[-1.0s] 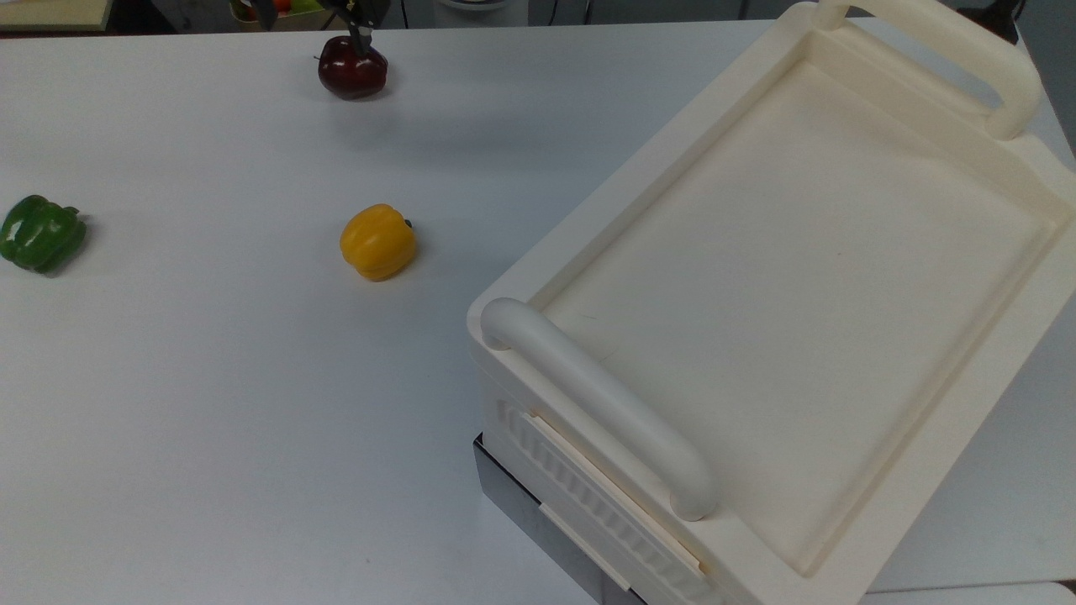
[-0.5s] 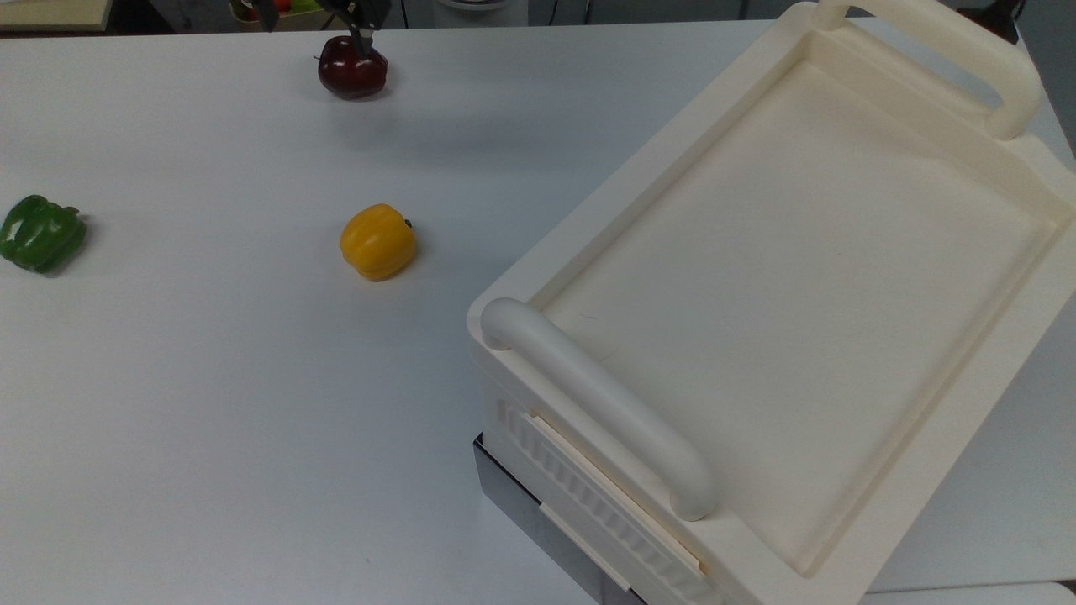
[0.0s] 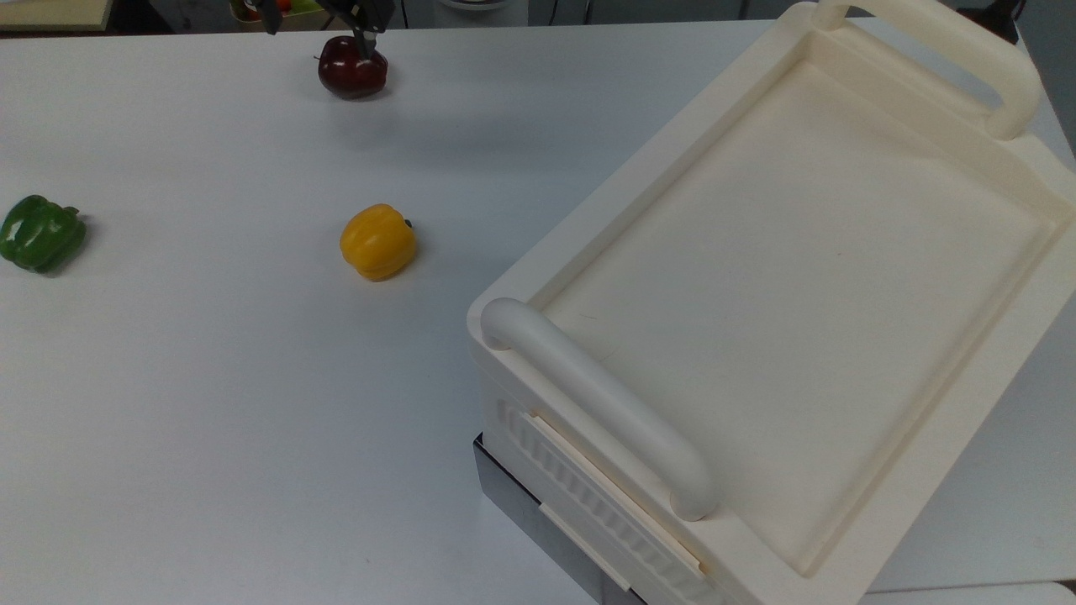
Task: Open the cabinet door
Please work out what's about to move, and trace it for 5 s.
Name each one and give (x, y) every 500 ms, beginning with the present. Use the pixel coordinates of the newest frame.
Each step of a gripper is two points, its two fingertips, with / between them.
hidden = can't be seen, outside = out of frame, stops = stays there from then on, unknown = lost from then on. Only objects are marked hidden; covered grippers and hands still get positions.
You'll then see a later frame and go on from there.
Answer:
gripper: (288, 37)/(372, 58) (289, 40)/(373, 62) (291, 41)/(375, 62) (295, 45)/(379, 65) (295, 45)/(379, 65) (298, 46)/(382, 66) (302, 45)/(385, 65) (310, 73)/(395, 89) (398, 120)/(486, 99) (468, 149)/(559, 114) (574, 137)/(658, 92)

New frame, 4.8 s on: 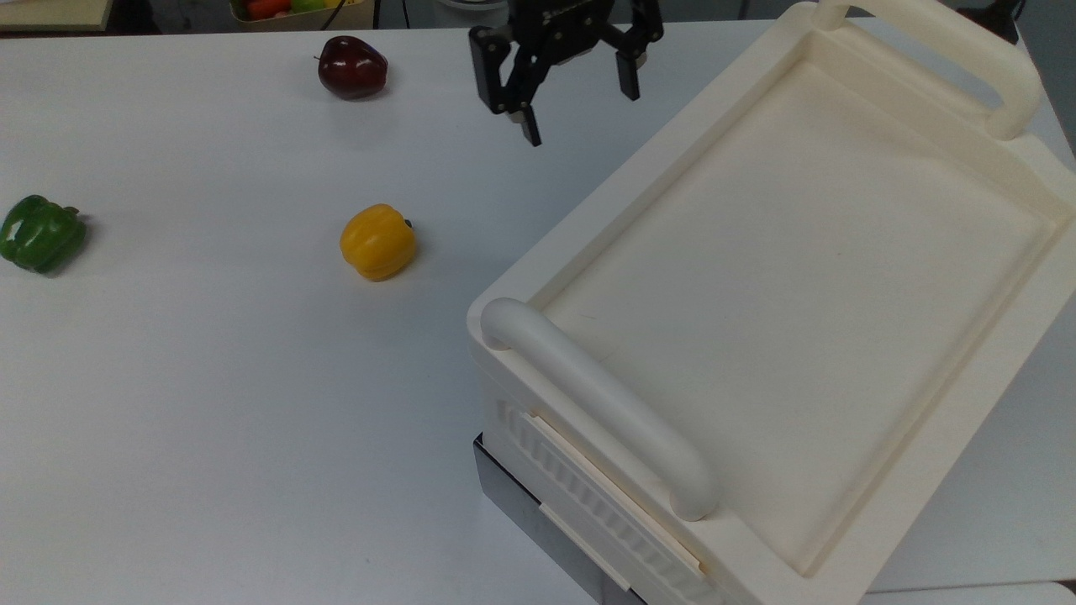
white cabinet door with copper handle: hidden hidden hidden hidden hidden (605, 195) (552, 165) (508, 159) (476, 162) (459, 167) (454, 169)
gripper: (542, 141)/(630, 98) (624, 134)/(698, 90) (674, 160)/(727, 126) (699, 151)/(711, 144) (699, 151)/(710, 143) (651, 124)/(662, 116) (545, 55)/(562, 43) (381, 21)/outside (288, 5)/(380, 9) (264, 10)/(350, 26) (249, 12)/(334, 30)

